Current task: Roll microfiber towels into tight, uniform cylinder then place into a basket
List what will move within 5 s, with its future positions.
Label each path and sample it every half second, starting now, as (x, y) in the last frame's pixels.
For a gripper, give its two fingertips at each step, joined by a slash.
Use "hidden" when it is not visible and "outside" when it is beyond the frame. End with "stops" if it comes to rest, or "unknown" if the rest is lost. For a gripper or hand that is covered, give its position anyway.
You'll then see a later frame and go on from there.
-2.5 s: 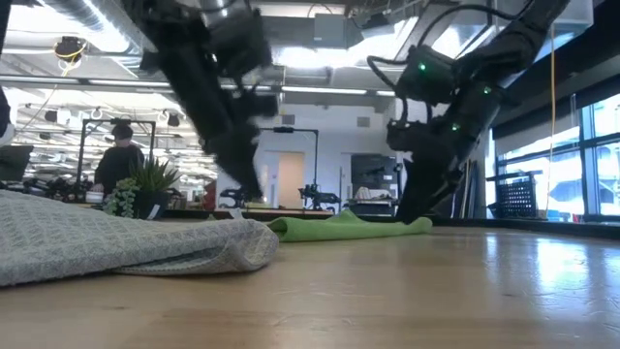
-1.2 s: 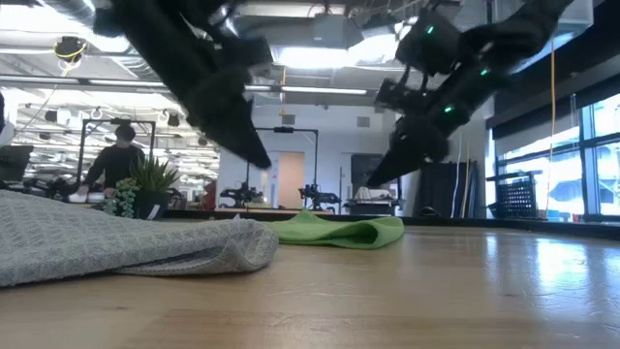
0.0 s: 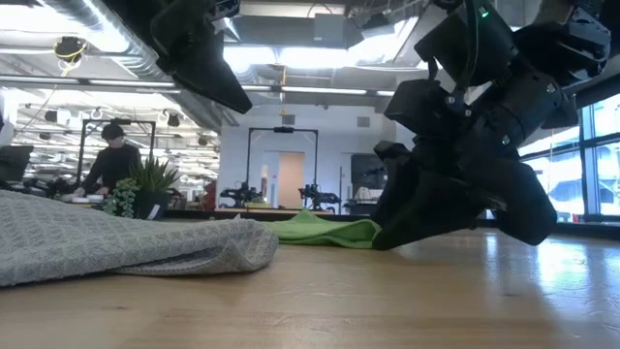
green microfiber towel: (325, 231) (324, 218) (326, 215) (327, 214) (360, 214) (362, 214) (362, 217) (361, 220) (356, 221) (344, 223) (337, 224)
robot's left gripper: (246, 108)/(248, 106) (246, 108)/(248, 106) (246, 108)/(248, 106) (245, 108)/(247, 106) (244, 109)/(246, 108) (244, 109)/(246, 108) (244, 109)/(246, 108) (244, 110)/(246, 108) (243, 111)/(245, 109) (235, 117)/(236, 115) (227, 115)/(226, 113)
robot's right gripper: (371, 248)/(361, 237) (354, 206)/(354, 206) (345, 180)/(345, 180) (367, 190)/(368, 190) (394, 188)/(394, 188) (395, 190)/(395, 189) (393, 194)/(399, 190) (356, 174)/(363, 175) (366, 230)/(373, 227) (342, 217)/(351, 224) (344, 163)/(344, 169)

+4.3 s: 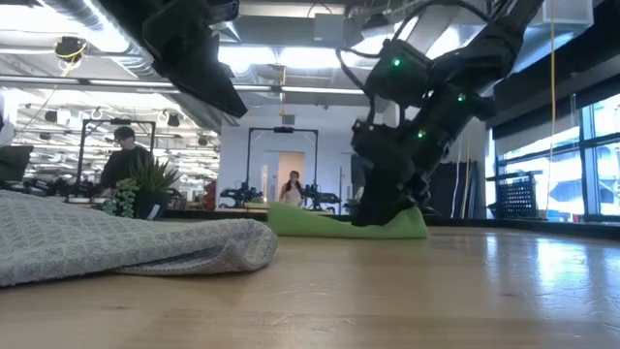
green microfiber towel: (347, 223) (340, 224) (334, 224) (332, 226) (329, 226) (321, 227) (318, 228) (318, 228) (317, 228) stops
robot's left gripper: (241, 113)/(242, 111) (229, 117)/(229, 115) (245, 137)/(245, 137) (266, 206)/(268, 210) (256, 229)/(258, 234) (235, 237)/(238, 241) (257, 162)/(259, 163) (249, 156)/(243, 159) (250, 156)/(243, 159) (252, 161)/(246, 165) (255, 170)/(250, 175)
robot's right gripper: (351, 226)/(360, 230) (331, 183)/(336, 192) (359, 180)/(361, 176) (369, 217)/(373, 209) (378, 222)/(383, 213) (378, 221)/(383, 212) (372, 173)/(375, 167) (383, 168)/(380, 160) (392, 198)/(379, 188) (389, 249)/(378, 235) (376, 242)/(375, 241)

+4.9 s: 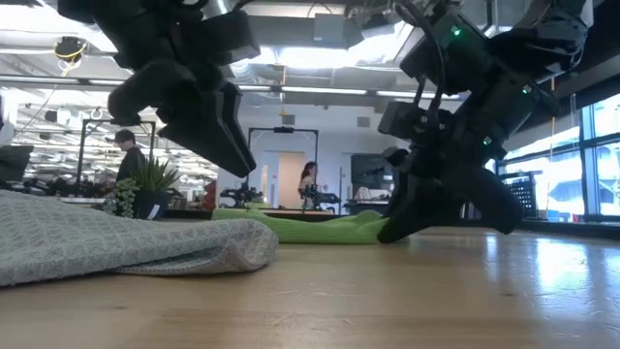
green microfiber towel: (312, 229) (311, 225) (310, 222) (309, 216) (306, 214) (300, 217) (288, 217) (284, 219) (278, 217) (272, 215) (266, 215)
robot's left gripper: (252, 165)/(246, 170) (250, 220)/(245, 229) (246, 237)/(241, 247) (243, 238)/(237, 249) (244, 238)/(237, 249) (245, 238)/(238, 249) (246, 238)/(238, 249) (232, 245)/(222, 256) (202, 256)/(185, 267) stops
robot's right gripper: (380, 245)/(377, 242) (367, 230)/(366, 229) (361, 212)/(361, 212) (353, 181)/(353, 182) (351, 182)/(351, 183) (338, 197)/(338, 198) (323, 198)/(324, 199) (333, 199)/(333, 200) (336, 199)/(336, 200) (334, 190)/(334, 191) (314, 179)/(314, 181)

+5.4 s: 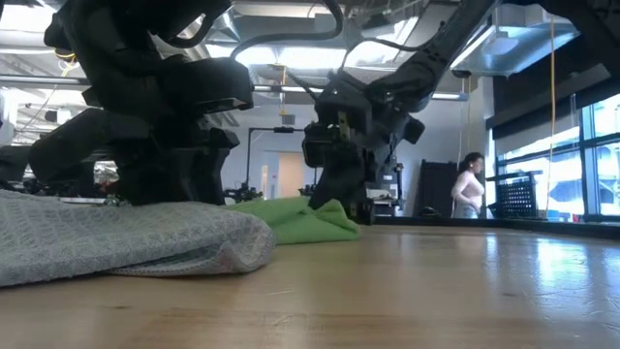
green microfiber towel: (262, 222) (252, 217) (247, 213) (244, 211) (247, 215) (253, 221) (257, 223) (261, 222) stops
robot's left gripper: (202, 256)/(185, 267) (203, 213)/(188, 220) (211, 133)/(200, 131) (211, 165)/(202, 167) (215, 184)/(209, 190) (209, 228)/(202, 237) (206, 234)/(199, 244) stops
robot's right gripper: (310, 208)/(310, 210) (311, 234)/(311, 235) (311, 237)/(311, 238) (311, 237)/(311, 238) (310, 237)/(311, 238) (310, 237)/(311, 238) (311, 229)/(312, 233) (306, 209)/(310, 223) (322, 185)/(323, 194) (316, 180)/(314, 184) (314, 154)/(311, 157)

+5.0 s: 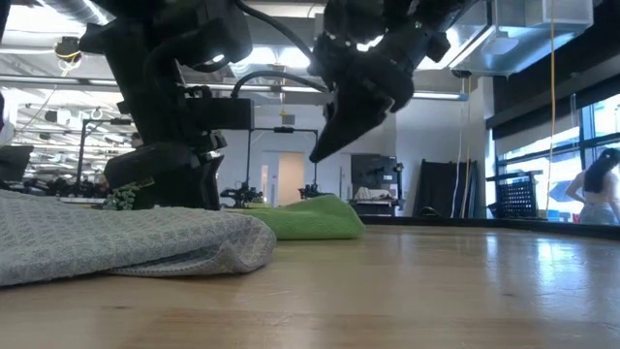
robot's left gripper: (204, 236)/(197, 245) (206, 236)/(199, 245) (206, 236)/(199, 245) (206, 236)/(199, 245) (206, 236)/(199, 245) (206, 236)/(200, 245) (207, 236)/(200, 245) (205, 235)/(197, 244) (196, 198)/(188, 203) (189, 179)/(179, 185) (178, 177)/(164, 182)
robot's right gripper: (314, 154)/(311, 157) (311, 210)/(306, 209) (312, 234)/(308, 233) (314, 210)/(310, 209) (330, 210)/(323, 204) (329, 240)/(321, 231) (324, 238)/(321, 234) (319, 234)/(319, 234) (320, 238)/(320, 238) (328, 240)/(328, 241) (335, 221)/(335, 222)

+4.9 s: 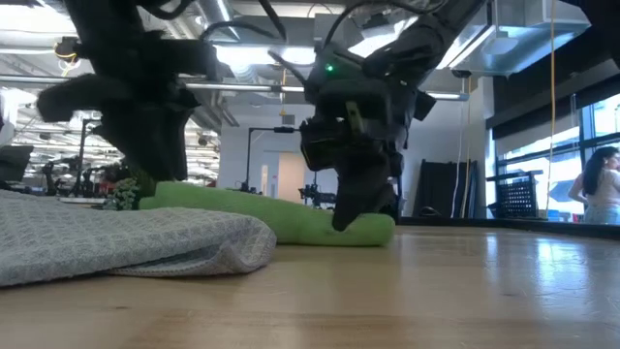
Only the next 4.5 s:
green microfiber towel: (266, 217) (281, 212) (297, 214) (311, 219) (317, 222) (320, 223) (325, 221) (330, 220) stops
robot's left gripper: (182, 177)/(169, 183) (169, 173)/(153, 179) (183, 164)/(167, 170) (208, 156)/(195, 162) (260, 184)/(257, 193) (261, 228)/(256, 238) (257, 238)/(251, 246) stops
robot's right gripper: (335, 227)/(335, 228) (335, 188)/(336, 189) (338, 195)/(339, 196) (356, 219)/(357, 220) (359, 223)/(359, 223) (353, 223)/(356, 225) (337, 216)/(350, 229) (343, 188)/(355, 200) (353, 165)/(357, 171) (370, 162)/(367, 164)

